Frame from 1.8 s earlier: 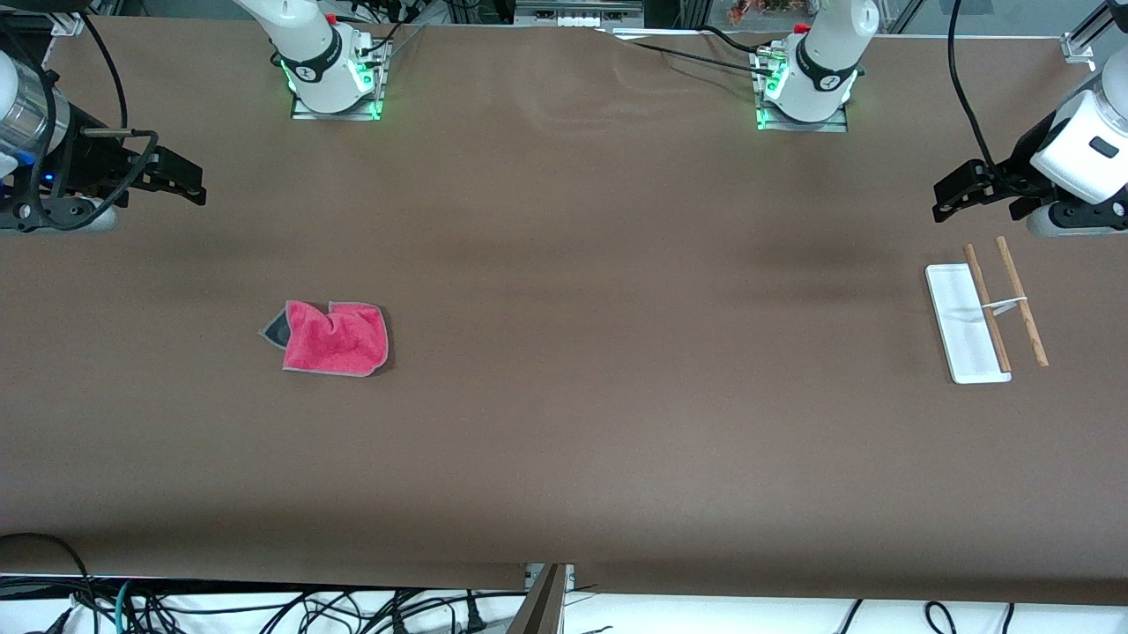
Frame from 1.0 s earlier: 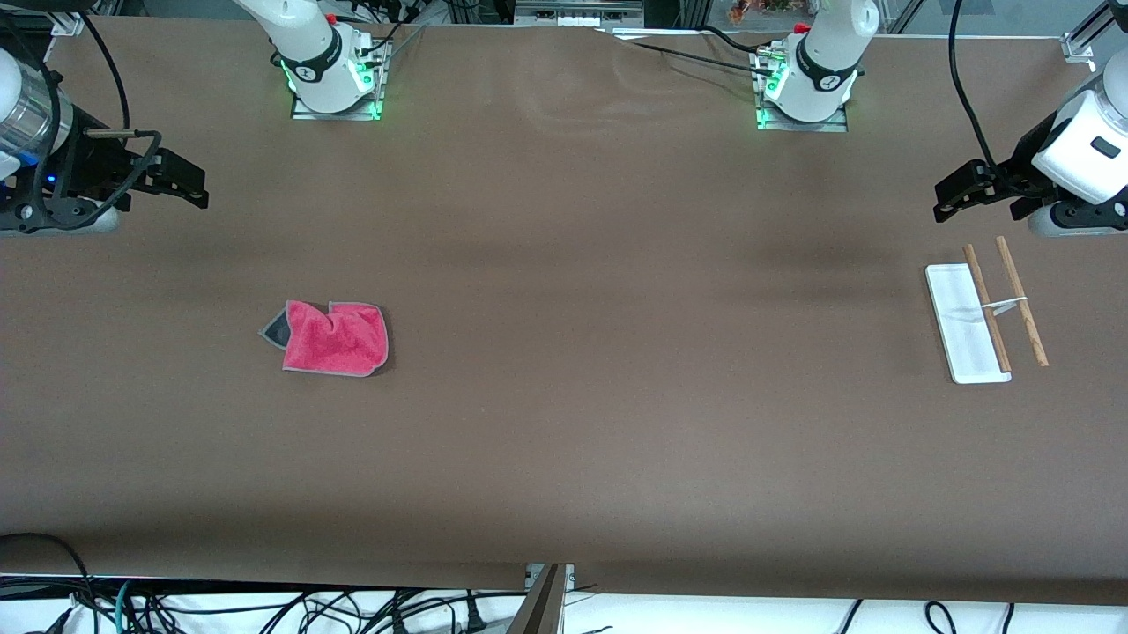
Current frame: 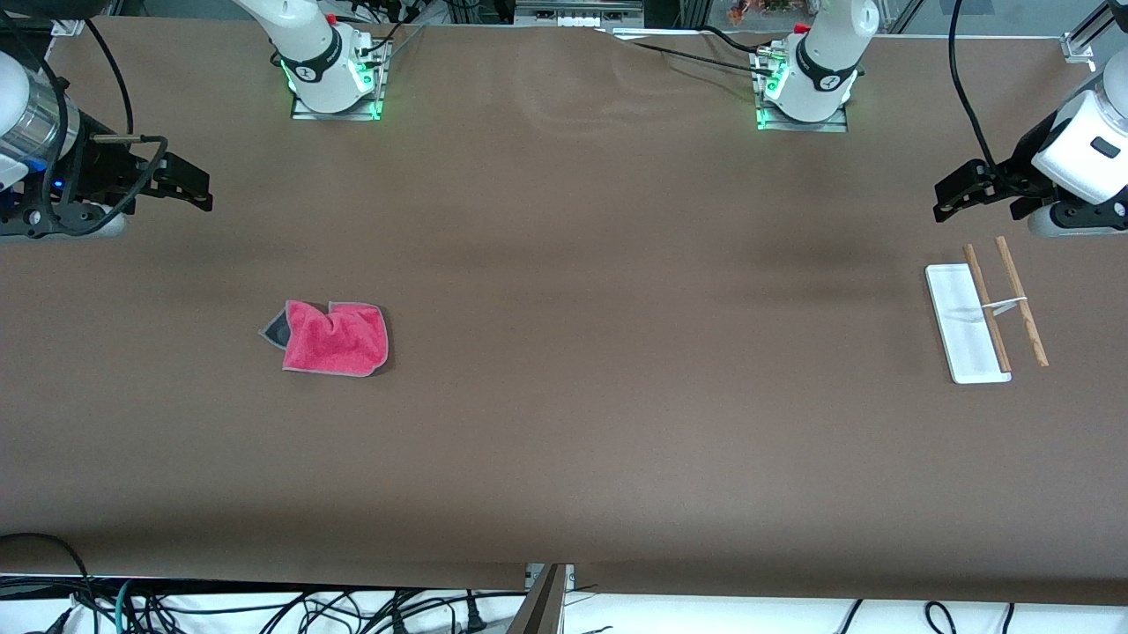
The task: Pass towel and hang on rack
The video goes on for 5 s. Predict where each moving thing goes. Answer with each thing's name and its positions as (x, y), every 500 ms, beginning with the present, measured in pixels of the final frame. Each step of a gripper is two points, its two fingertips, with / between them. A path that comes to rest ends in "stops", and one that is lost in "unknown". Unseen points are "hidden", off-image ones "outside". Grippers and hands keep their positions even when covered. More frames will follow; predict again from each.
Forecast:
robot's right gripper: (136, 207)/(207, 205) (135, 211)/(206, 208) (135, 211)/(206, 208) (142, 227)/(211, 224) (285, 347)/(340, 347) (339, 362)/(388, 367) (347, 368)/(392, 374) (360, 371)/(394, 375) (369, 370)/(389, 372) (382, 370)/(383, 370) (367, 357)/(368, 357)

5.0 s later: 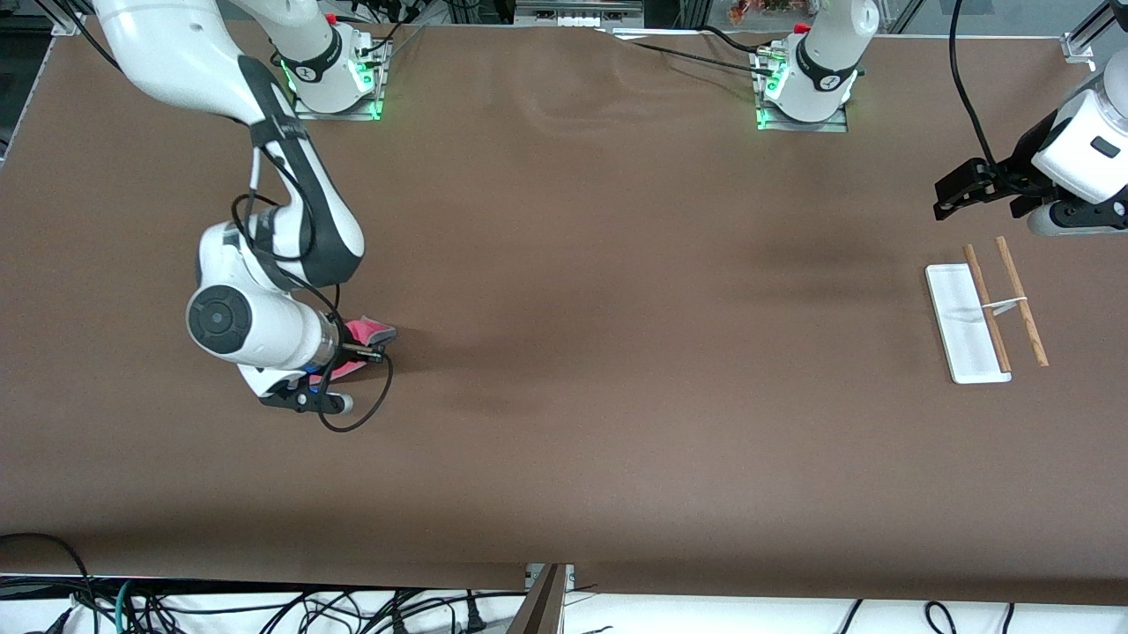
pink and gray towel: (347, 345) (407, 332) (512, 303) (595, 276) (640, 257) (653, 259) (656, 260) (656, 259) (651, 255) stops
robot's left gripper: (939, 213)/(1010, 210) (940, 212)/(1010, 208) (940, 211)/(1010, 208) (939, 211)/(1010, 208) (901, 219)/(968, 220) (811, 222)/(864, 236) (716, 240)/(744, 272) (677, 250)/(684, 302) (656, 241)/(655, 291) (643, 251)/(642, 265) (644, 258)/(644, 259)
robot's right gripper: (365, 355)/(367, 355) (394, 302)/(396, 302) (498, 252)/(499, 252) (593, 229)/(594, 229) (653, 207)/(654, 207) (662, 202)/(662, 202) stops

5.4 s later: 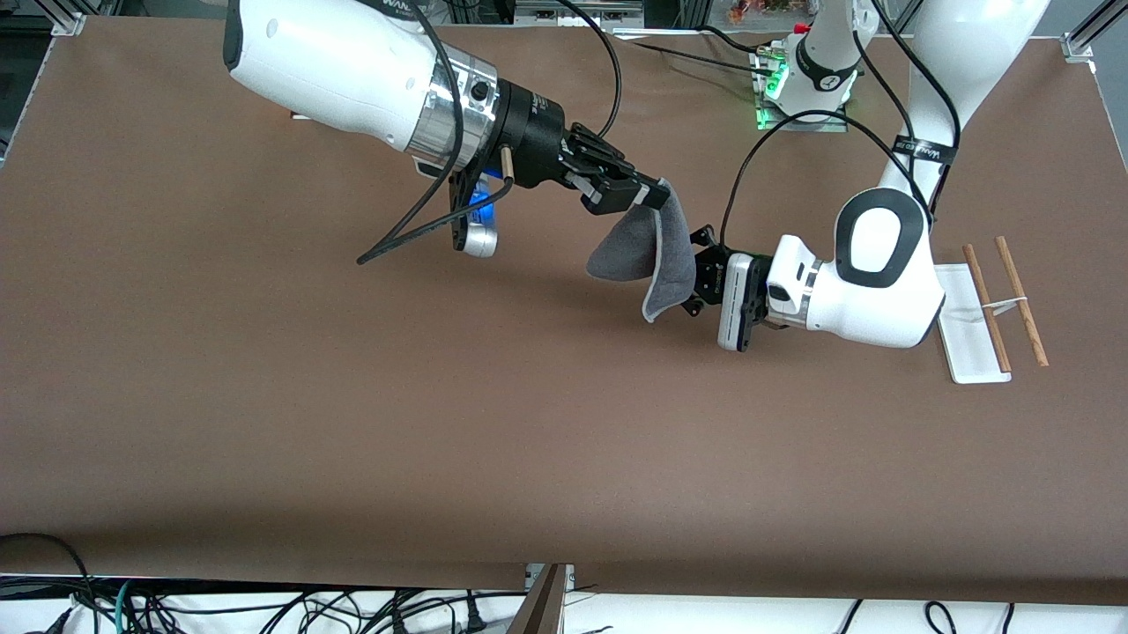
pink and gray towel: (647, 252) (636, 315) (657, 308) (820, 293) (942, 292) (1006, 295) (1009, 299) (999, 302) (989, 303) stops
robot's left gripper: (644, 259)/(644, 259) (647, 260)/(647, 261) (679, 260)/(678, 262) (832, 257)/(832, 258) (985, 255)/(985, 256) (1062, 255)/(1062, 256) (1082, 286)/(1082, 287) (1064, 294)/(1064, 295) (1062, 292)/(1075, 309) (1102, 281)/outside (1115, 242)/outside
robot's right gripper: (663, 197)/(664, 199) (637, 189)/(654, 222) (580, 211)/(594, 260) (470, 229)/(484, 261) (314, 225)/(355, 228) (146, 251)/(216, 244) (134, 273)/(202, 268) stops

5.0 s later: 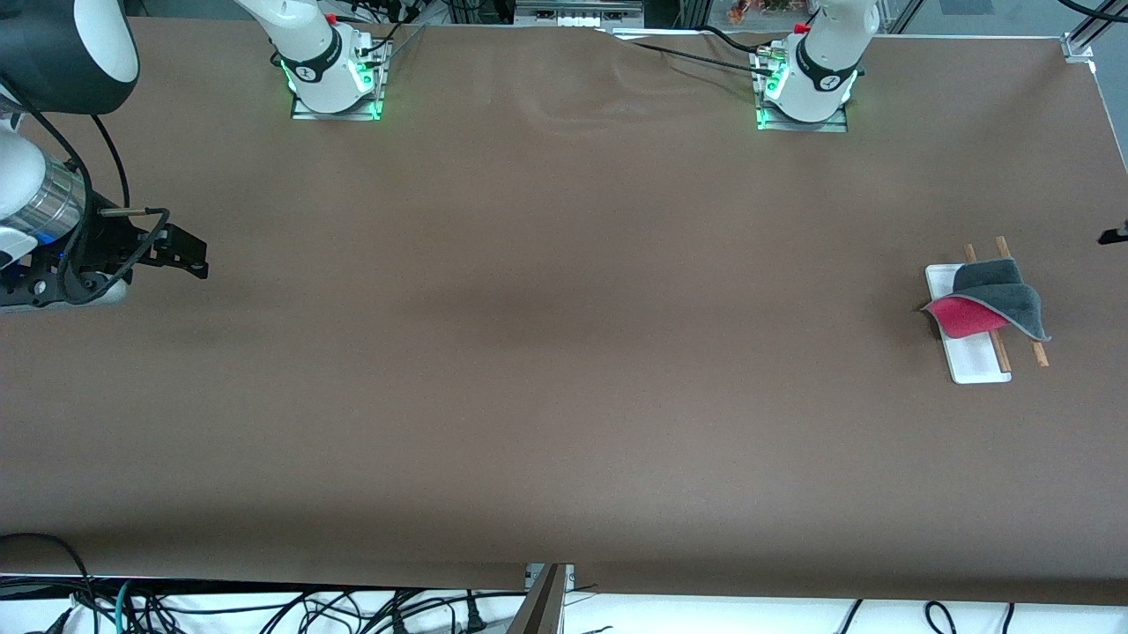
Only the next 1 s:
robot's left gripper: (1107, 240)/outside (1001, 235)/(1059, 267) (952, 221)/(1021, 224)

